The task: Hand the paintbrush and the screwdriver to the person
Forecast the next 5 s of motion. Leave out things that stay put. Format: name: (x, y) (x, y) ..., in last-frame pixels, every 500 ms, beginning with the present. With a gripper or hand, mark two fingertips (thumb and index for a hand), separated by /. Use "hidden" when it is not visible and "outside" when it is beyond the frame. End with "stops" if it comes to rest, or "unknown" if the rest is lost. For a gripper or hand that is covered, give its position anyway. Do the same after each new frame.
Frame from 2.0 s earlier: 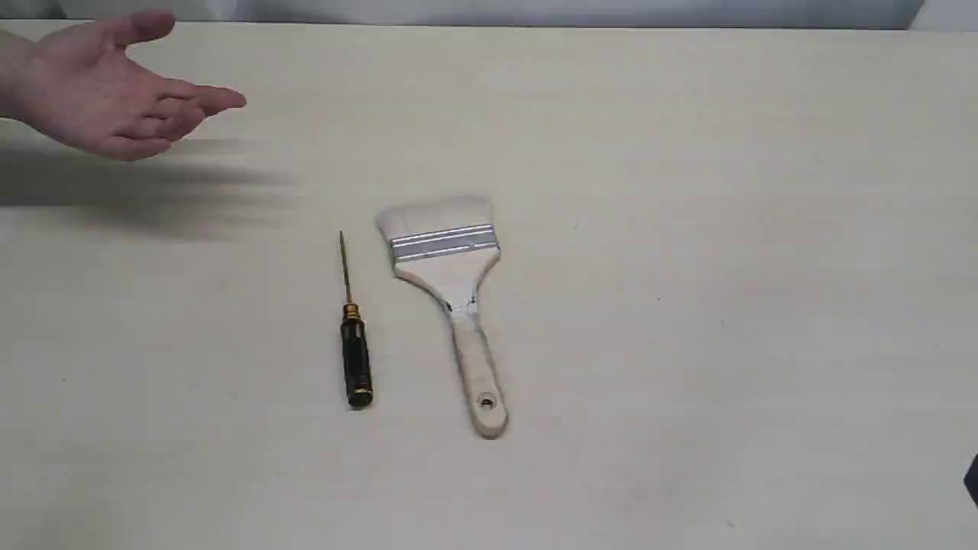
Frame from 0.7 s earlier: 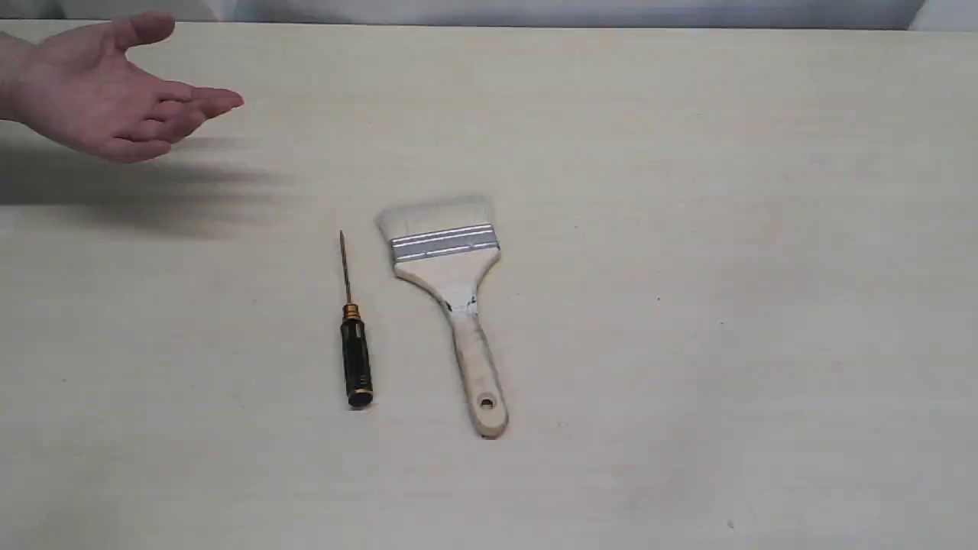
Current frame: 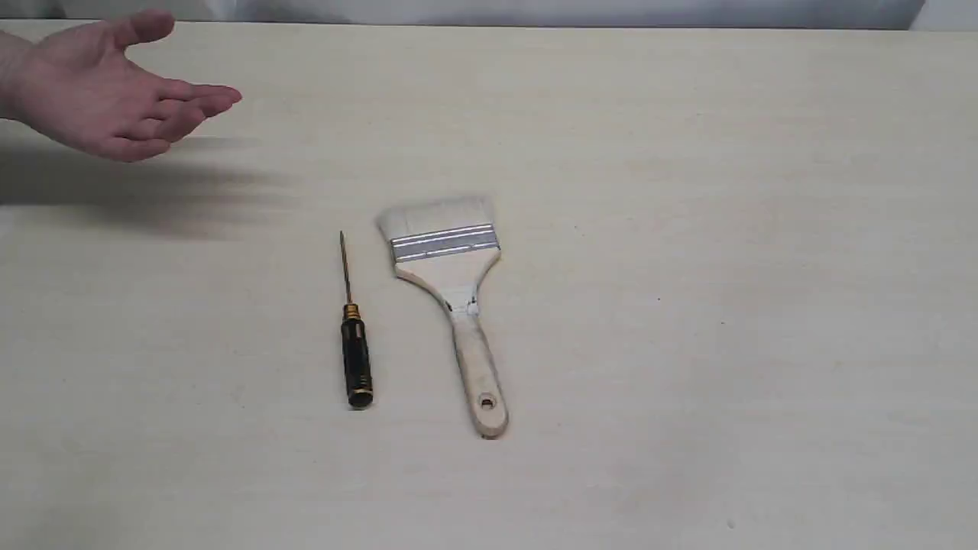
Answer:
wooden paintbrush: (454, 302) (454, 302) (454, 302) (454, 302) (454, 302) (454, 302) (454, 302) (451, 302) (444, 302) (413, 273) (285, 125)
human hand: (170, 20)/(238, 95) (170, 24)/(237, 98) (173, 19)/(241, 90) (181, 7)/(250, 73) (184, 1)/(253, 60) (188, 1)/(255, 61) (188, 7)/(253, 70) (188, 20)/(252, 83) (192, 32)/(251, 99) (199, 46)/(254, 116) (217, 60)/(270, 136)
robot's right gripper: outside outside outside outside outside (444, 29)/(520, 12) (436, 228)/(500, 206) (433, 300)/(490, 276) (430, 328)/(480, 307) (443, 317)/(478, 296) (375, 76)/(423, 59)

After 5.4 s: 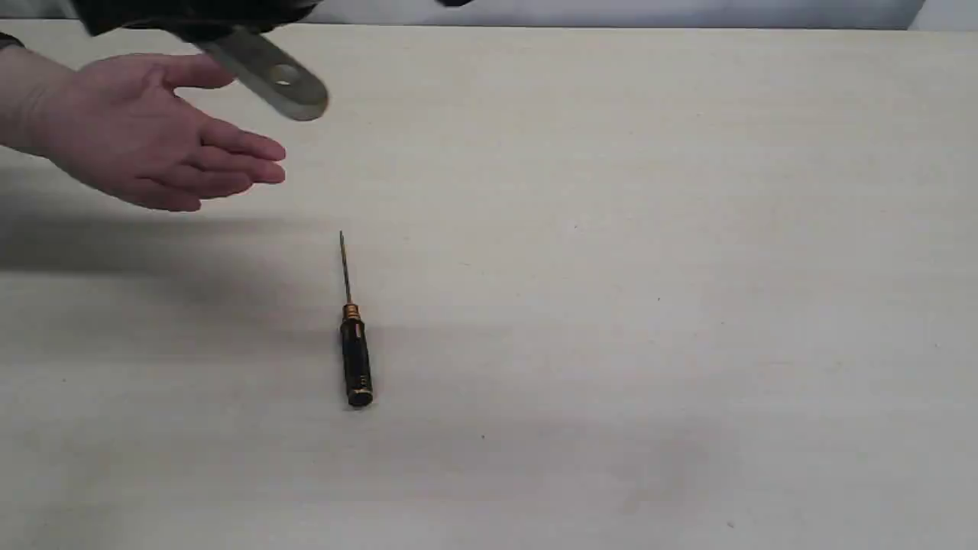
wooden paintbrush: (183, 6) (148, 109) (61, 177) hidden hidden hidden hidden hidden hidden hidden hidden
black and gold screwdriver: (353, 328) (353, 328) (353, 328) (353, 328) (353, 328) (353, 328) (354, 328) (343, 280) (294, 191) (210, 127) (149, 97)
human hand: (231, 72)/(283, 153) (224, 113)/(288, 199) (127, 125)/(157, 275) outside outside (3, 79)/(23, 141) (151, 33)/(195, 101) (248, 4)/(310, 78) (237, 13)/(304, 93) (211, 29)/(293, 122) (174, 60)/(263, 155)
robot's right gripper: (90, 17)/outside (115, 181)/(168, 151) (38, 71)/(110, 42) (258, 38)/(331, 6) (327, 189)/(389, 156) (321, 310)/(386, 272) (337, 361)/(387, 331) (363, 351)/(385, 335) (242, 106)/(274, 93) (152, 72)/(181, 59) (162, 130)/(214, 104)

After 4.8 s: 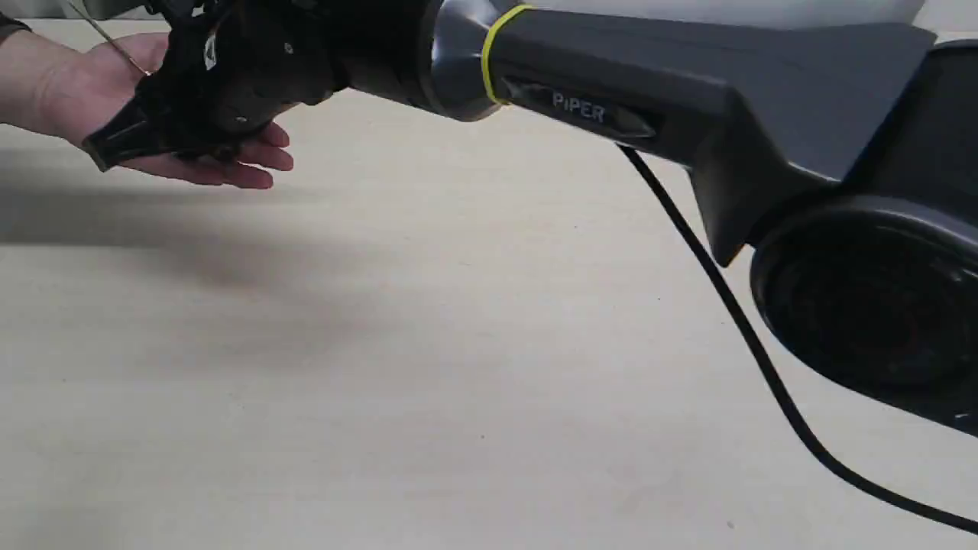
black and gold screwdriver: (160, 89) (131, 110) hidden hidden hidden hidden hidden hidden hidden hidden hidden
human hand: (196, 38)/(286, 139) (142, 92)/(229, 179) outside outside outside outside outside outside outside outside outside
robot's right gripper: (156, 143)/(206, 119) outside outside outside (958, 204)/(966, 200) (801, 254)/(807, 248) (913, 167)/(920, 163) outside outside outside outside

